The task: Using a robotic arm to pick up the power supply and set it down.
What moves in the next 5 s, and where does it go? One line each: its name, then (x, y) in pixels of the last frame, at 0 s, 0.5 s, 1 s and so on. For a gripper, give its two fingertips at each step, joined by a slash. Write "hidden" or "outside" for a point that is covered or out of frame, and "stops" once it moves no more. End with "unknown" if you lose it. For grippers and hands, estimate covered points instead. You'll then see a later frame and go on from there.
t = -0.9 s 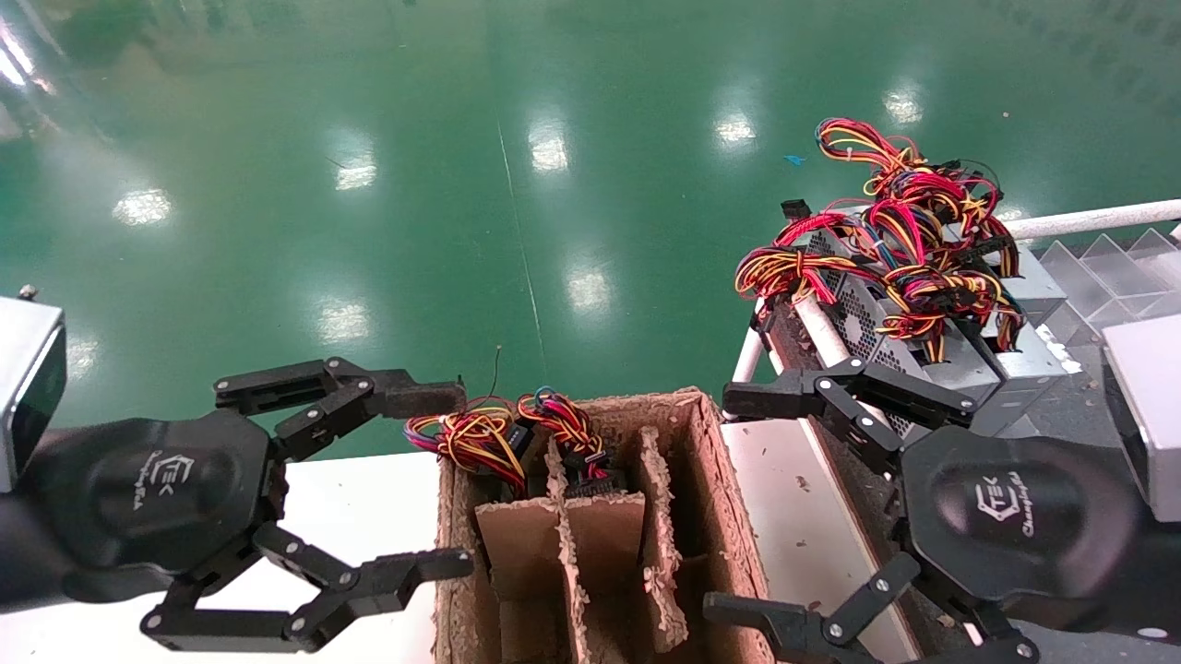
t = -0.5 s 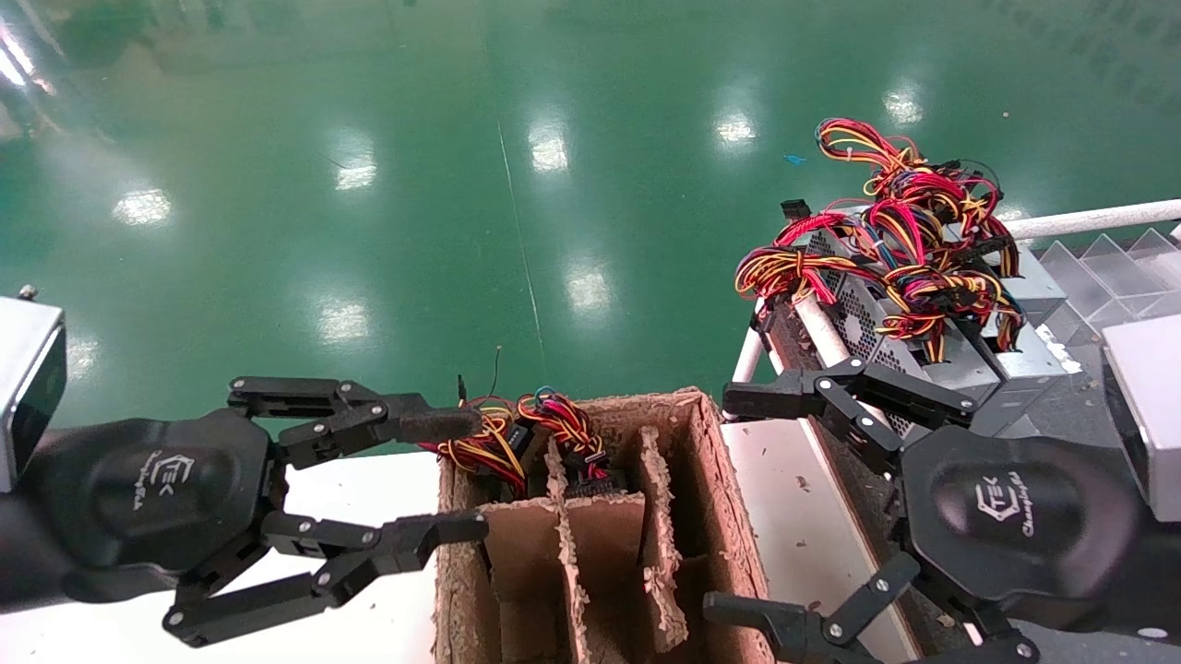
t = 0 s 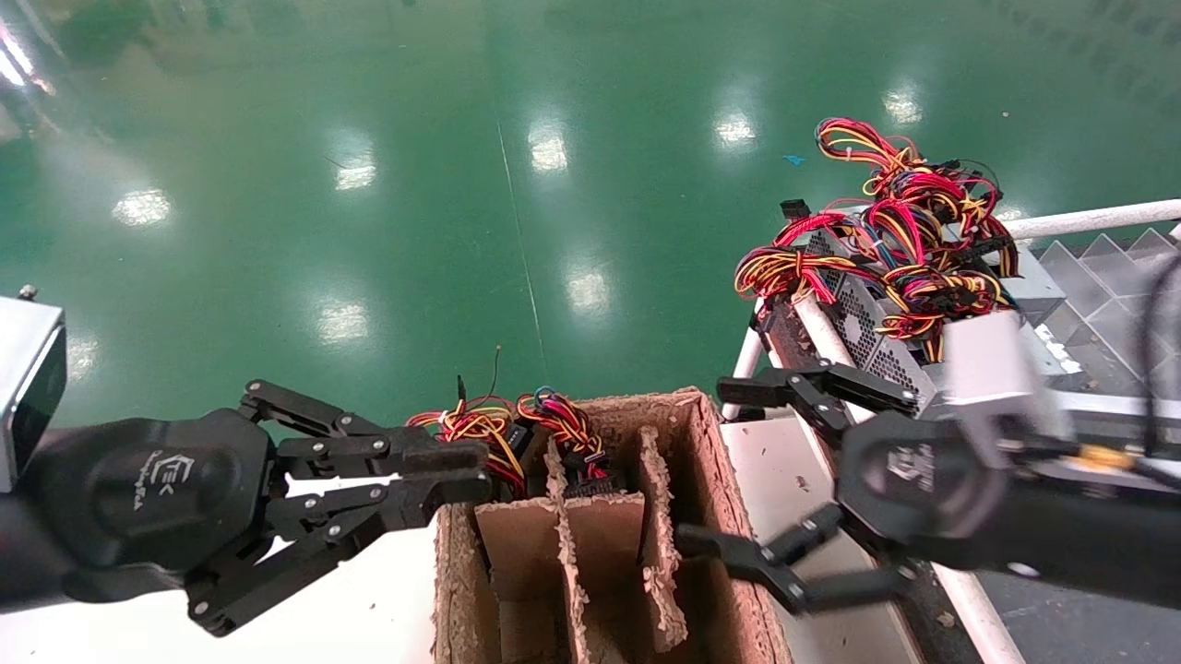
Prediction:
grey power supply with coloured cables: (583, 469) (583, 469) (583, 469) (584, 469) (596, 451) (614, 422) hidden hidden (1144, 413) (1128, 388) (1105, 366)
robot's left gripper: (488, 492)/(487, 454) (489, 478)/(489, 467) (488, 490)/(488, 456) (478, 530)/(478, 423) (456, 574)/(460, 394) (447, 588)/(452, 386) stops
robot's right gripper: (672, 522)/(702, 415) (614, 469)/(652, 392) (569, 453)/(602, 393) (559, 443)/(579, 410) (563, 420)/(569, 409) (619, 274)/(624, 266) outside outside outside outside outside

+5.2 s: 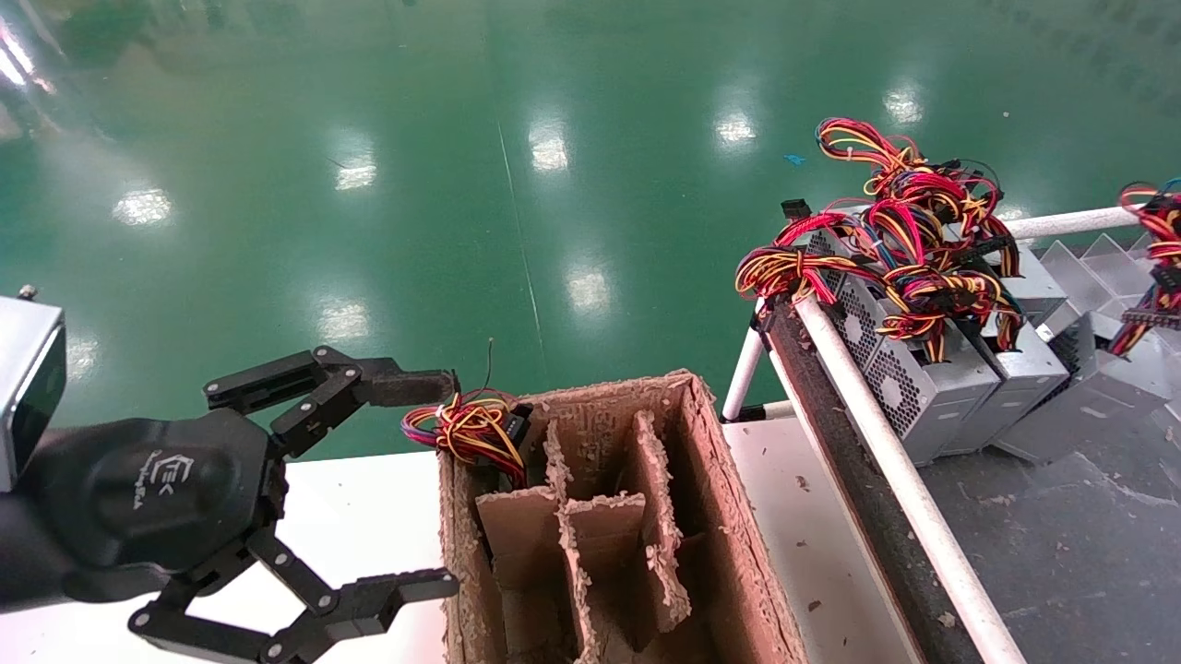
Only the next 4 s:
grey power supply with coloured cables: (1098, 363) (1067, 339) (1054, 336) (1049, 345) (1039, 354) stops
robot's right gripper: (1179, 230)/outside (1116, 216)/(1125, 209) (1099, 210)/(1109, 202) (1099, 207)/(1125, 187) (1024, 231)/(1076, 183) (902, 316)/(950, 246) (810, 403)/(845, 312) (740, 513)/(761, 386) (709, 620)/(717, 445)

